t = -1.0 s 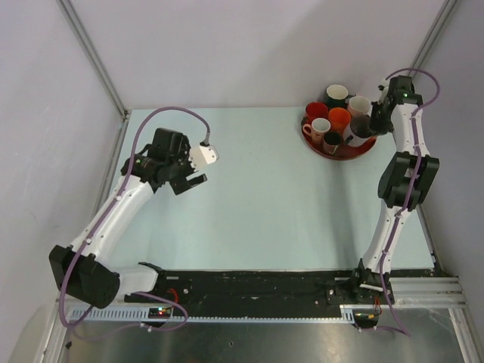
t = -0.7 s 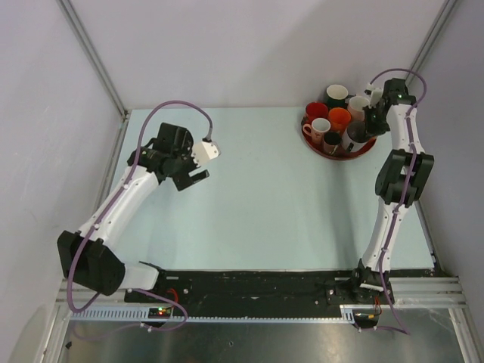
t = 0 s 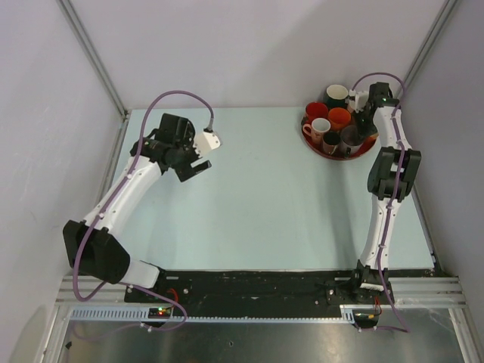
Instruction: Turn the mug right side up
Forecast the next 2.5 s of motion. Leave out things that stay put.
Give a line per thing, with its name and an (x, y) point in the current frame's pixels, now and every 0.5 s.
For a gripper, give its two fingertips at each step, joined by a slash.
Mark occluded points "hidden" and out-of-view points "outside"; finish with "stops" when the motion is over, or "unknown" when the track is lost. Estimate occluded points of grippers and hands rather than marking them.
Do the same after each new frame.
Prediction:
robot's left gripper: (177, 147)/(190, 171) (176, 146)/(190, 170) (141, 145)/(168, 156) (137, 181)/(164, 179) (138, 195)/(164, 192) (140, 196)/(165, 190)
robot's right gripper: (361, 138)/(362, 138) (360, 138)/(375, 132) (373, 118)/(401, 113) (321, 178)/(348, 177) (324, 197)/(352, 197) (344, 196)/(370, 204)

